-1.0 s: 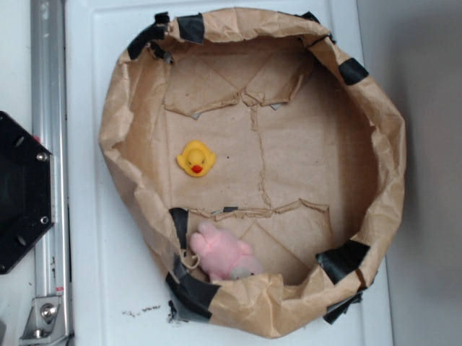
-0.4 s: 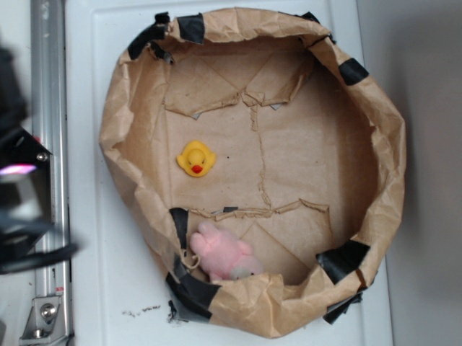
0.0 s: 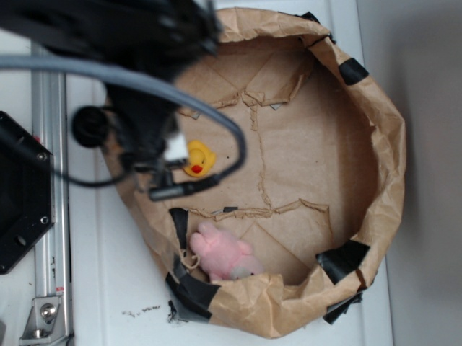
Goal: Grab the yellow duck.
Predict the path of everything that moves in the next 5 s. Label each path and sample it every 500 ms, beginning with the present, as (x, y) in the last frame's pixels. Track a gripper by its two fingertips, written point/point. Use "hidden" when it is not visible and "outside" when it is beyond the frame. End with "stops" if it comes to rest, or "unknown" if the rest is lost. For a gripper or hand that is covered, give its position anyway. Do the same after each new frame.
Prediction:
black robot gripper: (147, 180)/(143, 123) (154, 179)/(155, 123) (161, 178)/(168, 124) (176, 173)/(182, 123) (183, 173)/(185, 122) (181, 176)/(182, 124) (178, 179)/(180, 126) (173, 181)/(175, 127) (162, 183)/(163, 128) (169, 182)/(170, 128) (177, 182)/(178, 128)

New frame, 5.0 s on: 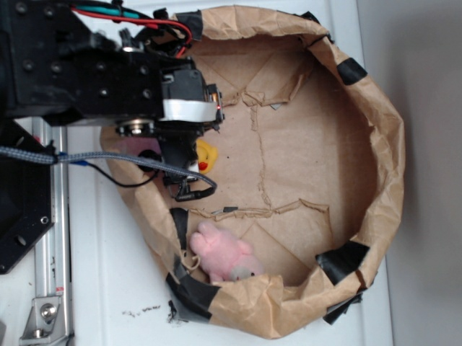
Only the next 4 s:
black robot gripper: (177, 182)/(178, 128) (180, 178)/(180, 128) (189, 175)/(187, 134) (199, 172)/(194, 141) (186, 201)/(182, 173) (179, 215)/(176, 187) (183, 208)/(180, 180) (171, 208)/(169, 180) (211, 170)/(208, 141)

